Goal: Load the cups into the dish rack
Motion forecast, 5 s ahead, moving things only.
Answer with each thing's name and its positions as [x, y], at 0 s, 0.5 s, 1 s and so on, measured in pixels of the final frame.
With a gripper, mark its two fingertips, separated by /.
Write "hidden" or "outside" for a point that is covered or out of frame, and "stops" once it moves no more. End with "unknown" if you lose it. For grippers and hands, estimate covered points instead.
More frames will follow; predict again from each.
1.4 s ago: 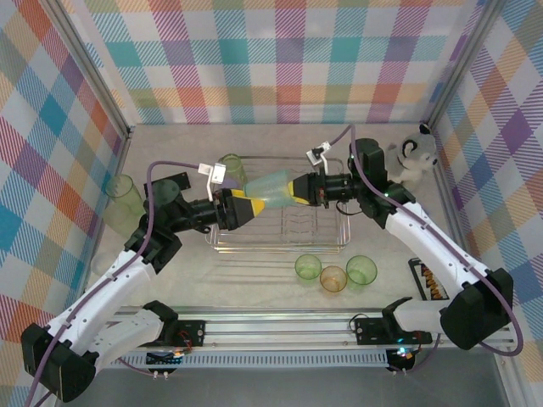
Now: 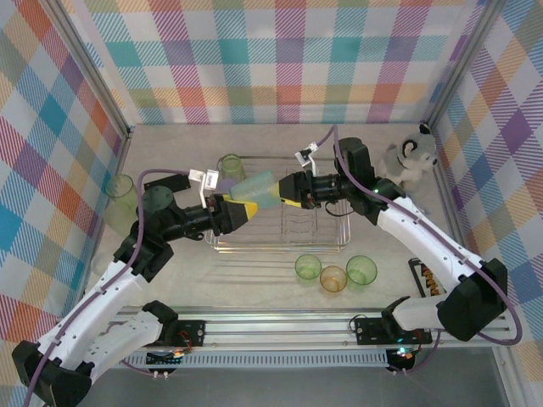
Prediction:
teal cup: [255, 191] [243, 204] [231, 216] [225, 223] stops
robot's left gripper: [251, 202]/[256, 207] [230, 208]/[243, 209] [212, 224]/[231, 223] [212, 227]/[231, 229] [214, 229]/[232, 231] [215, 230]/[234, 232] [215, 229]/[237, 231] [210, 226]/[242, 228] [202, 212]/[235, 213] [218, 211]/[247, 213] [233, 207]/[259, 212]
robot's right gripper: [272, 193]/[278, 197] [305, 192]/[316, 196] [326, 198]/[341, 202] [327, 201]/[342, 205] [329, 202]/[345, 207] [329, 203]/[346, 208] [330, 203]/[348, 208] [332, 202]/[351, 207] [334, 199]/[354, 205] [360, 219]/[384, 230] [366, 264]/[384, 274]

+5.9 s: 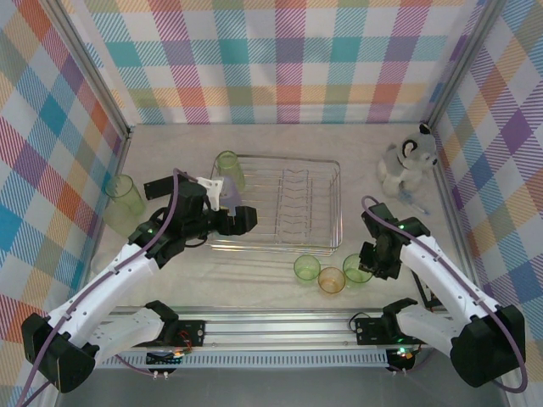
medium green cup: [357, 270] [355, 267] [367, 246] [336, 184] [292, 168] [281, 173] [274, 178] [274, 181] [270, 185] [269, 190] [268, 190]
robot's left gripper: [230, 211]/[256, 214] [222, 213]/[248, 216] [215, 212]/[241, 212] [244, 203]/[261, 207] [262, 187]/[268, 196] [270, 181]/[270, 191] [272, 182]/[273, 190] [272, 185]/[273, 190] [266, 184]/[270, 194] [266, 188]/[269, 195] [256, 194]/[264, 199]
robot's right gripper: [366, 269]/[373, 273] [370, 272]/[371, 273] [385, 252]/[386, 252] [354, 189]/[355, 189] [311, 172]/[312, 172] [300, 178]/[300, 178] [292, 183]/[292, 183] [290, 187]/[290, 187] [288, 190]/[288, 191] [287, 194]/[287, 194] [291, 188]/[301, 199]

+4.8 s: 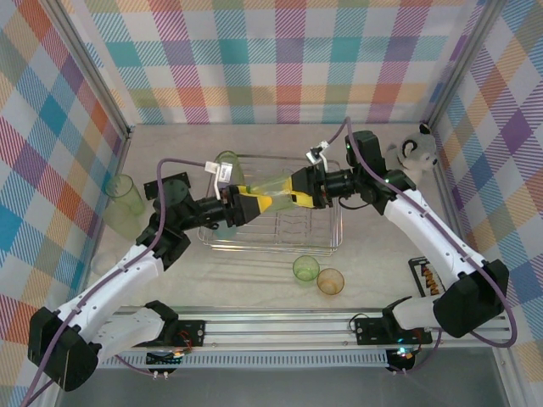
medium green cup: [269, 194] [266, 184] [265, 177] [266, 177] [265, 180] stops
robot's left gripper: [265, 193]/[269, 199] [242, 189]/[257, 188] [250, 181]/[271, 178] [255, 175]/[276, 176] [250, 177]/[270, 178] [252, 177]/[272, 179] [248, 175]/[274, 179] [253, 170]/[282, 176] [212, 141]/[245, 148] [137, 159]/[169, 159] [130, 171]/[157, 171]
robot's right gripper: [284, 190]/[290, 198] [332, 184]/[349, 194] [358, 194]/[381, 202] [358, 199]/[382, 206] [360, 202]/[385, 209] [360, 204]/[385, 211] [361, 206]/[386, 213] [365, 209]/[391, 216] [379, 209]/[409, 216] [363, 203]/[392, 208] [358, 203]/[386, 208]

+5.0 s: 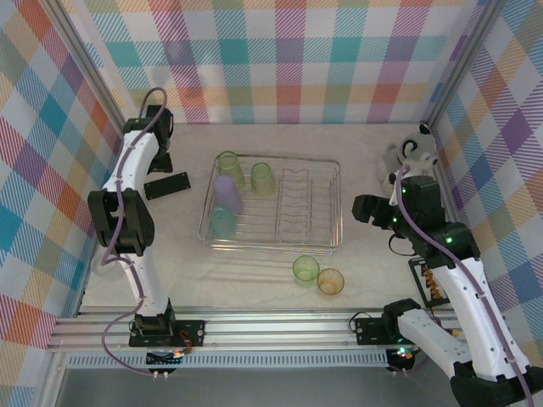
tall green cup: hidden hidden hidden [127, 195] [124, 191] hidden hidden [171, 109] [247, 123] [270, 142] [294, 162]
robot's left gripper: [130, 171]/[156, 171] [118, 188]/[141, 185] [123, 189]/[138, 186] [126, 189]/[137, 187] [130, 186]/[134, 185] [128, 182]/[130, 182] [113, 149]/[115, 148] [162, 104]/[163, 103] [234, 114]/[234, 114] [259, 127]/[258, 126] [282, 151]/[282, 151]
robot's right gripper: [358, 203]/[386, 208] [352, 203]/[379, 207] [350, 202]/[377, 207] [351, 202]/[377, 206] [352, 201]/[378, 206] [352, 201]/[379, 206] [354, 200]/[382, 205] [363, 191]/[397, 191] [358, 178]/[387, 182] [330, 153]/[339, 164] [317, 149]/[324, 161]

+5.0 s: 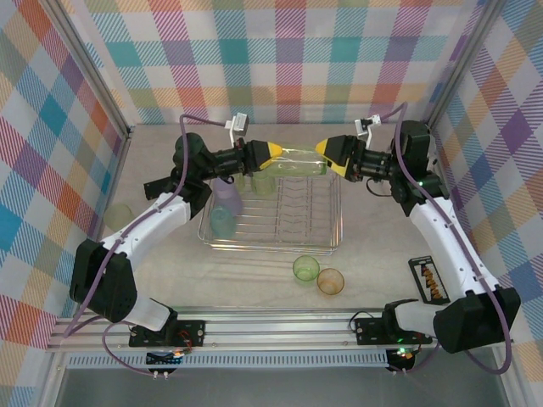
tall green cup: [294, 162] [294, 163] [294, 163] [294, 164] [295, 166] [304, 167] [295, 166] [276, 176] [266, 189] [262, 195] [258, 195]
robot's left gripper: [282, 151]/[282, 150] [285, 153]/[285, 152] [285, 152]/[285, 151] [285, 154]/[284, 153] [285, 156]/[284, 155] [265, 177]/[281, 169] [182, 184]/[213, 182] [155, 200]/[189, 194] [151, 205]/[185, 199] [145, 207]/[179, 199] [144, 208]/[178, 200]
robot's right gripper: [317, 149]/[324, 161] [302, 160]/[311, 171] [302, 160]/[310, 170] [302, 159]/[310, 169] [303, 159]/[310, 167] [309, 162]/[319, 170] [302, 156]/[319, 158] [276, 171]/[296, 166] [258, 191]/[275, 181] [257, 196]/[274, 184] [254, 196]/[269, 183]

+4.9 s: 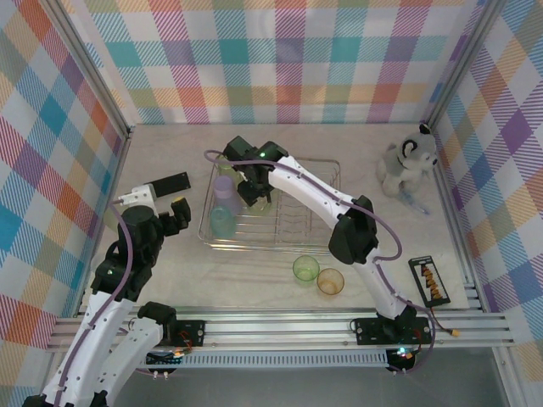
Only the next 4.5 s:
robot's left gripper: [144, 208]/[178, 200] [144, 208]/[178, 200] [145, 208]/[180, 201] [147, 208]/[181, 201] [150, 207]/[184, 199] [150, 209]/[183, 199] [135, 211]/[167, 198] [134, 206]/[165, 196] [130, 203]/[161, 195] [122, 207]/[152, 200]
robot's right gripper: [253, 196]/[269, 183] [255, 195]/[269, 181] [255, 192]/[269, 178] [252, 193]/[273, 174] [248, 190]/[272, 170] [249, 176]/[277, 157] [340, 193]/[373, 185] [344, 226]/[373, 217] [338, 229]/[366, 224] [338, 230]/[366, 225]

